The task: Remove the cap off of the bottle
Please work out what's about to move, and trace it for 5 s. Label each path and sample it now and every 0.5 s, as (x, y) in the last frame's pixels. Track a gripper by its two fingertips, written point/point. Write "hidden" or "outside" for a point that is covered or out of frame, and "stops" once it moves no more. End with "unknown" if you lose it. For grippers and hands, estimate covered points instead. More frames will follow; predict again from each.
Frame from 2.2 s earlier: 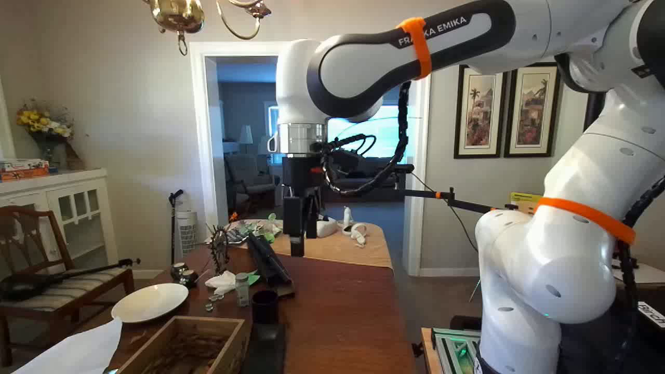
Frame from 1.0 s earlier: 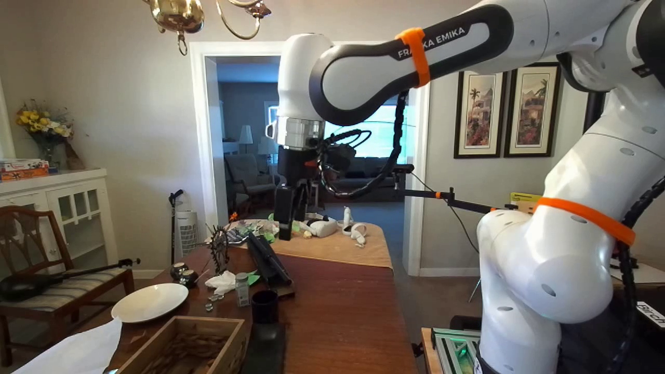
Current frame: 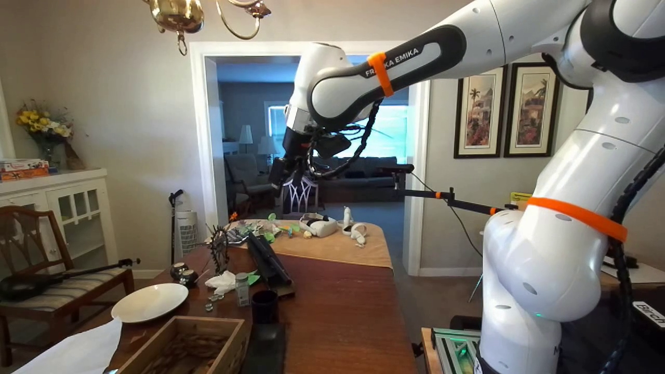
gripper: (295, 186)/(277, 196) (298, 189)/(275, 195) (287, 202)/(261, 204) (284, 203)/(258, 203) (284, 202)/(258, 203) (285, 213)/(258, 213) (282, 219)/(255, 220) (281, 226)/(255, 228) (278, 232)/(254, 236) (278, 232)/(254, 236) (275, 243)/(252, 250)

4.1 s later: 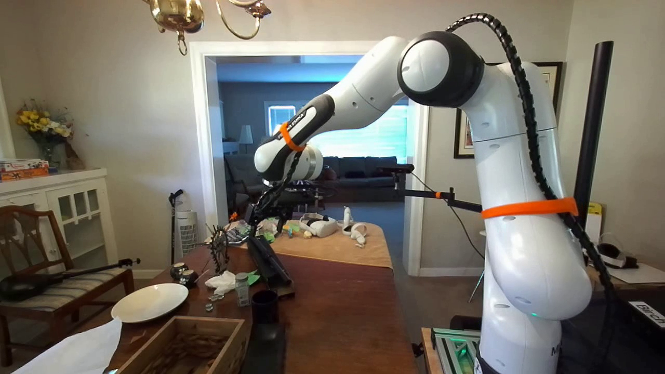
gripper: (278, 232)/(254, 236) (278, 233)/(254, 237) (274, 244)/(252, 252) (271, 252)/(250, 260) (266, 257)/(245, 266) (262, 263)/(242, 272) (262, 265)/(242, 274) (260, 266)/(239, 274) (260, 265)/(239, 273) (254, 261)/(233, 269) (254, 264)/(232, 272)

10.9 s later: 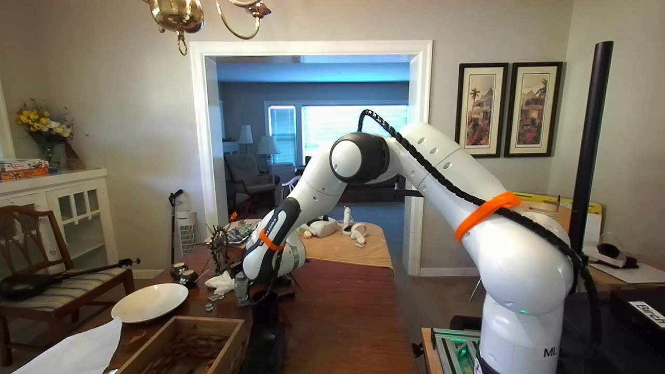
small grey bottle cap: (242, 276) (241, 276) (241, 271) (241, 265) (249, 265) (257, 265) (275, 270) (293, 276) (311, 279) (325, 289) (337, 298)
gripper: (242, 272)/(232, 277) (242, 272)/(231, 276) (240, 269)/(229, 273) (241, 262)/(231, 266) (248, 261)/(238, 265) (258, 263)/(249, 267) (274, 268)/(265, 272) (293, 273)/(286, 277) (308, 276)/(303, 281) (323, 288)/(320, 294) (334, 296)/(331, 303)

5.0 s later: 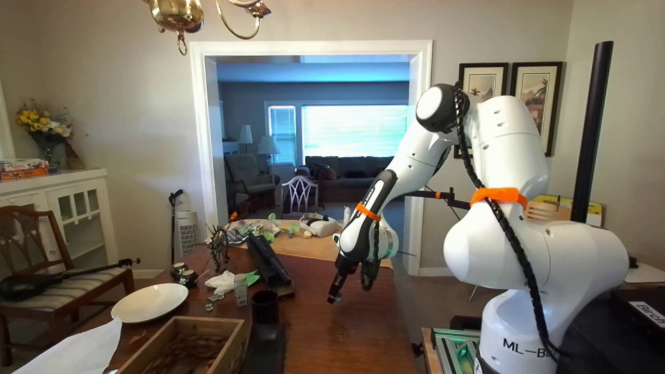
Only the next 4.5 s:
small grey bottle cap: (337, 298) (339, 304) (341, 309) stops
gripper: (334, 296)/(331, 303) (340, 301)/(337, 309) (338, 305)/(335, 314) (335, 306)/(331, 316) (328, 302)/(322, 317) (332, 298)/(322, 313) (326, 285)/(315, 298) (318, 274)/(306, 287) (316, 268)/(305, 281) (318, 264)/(308, 276)

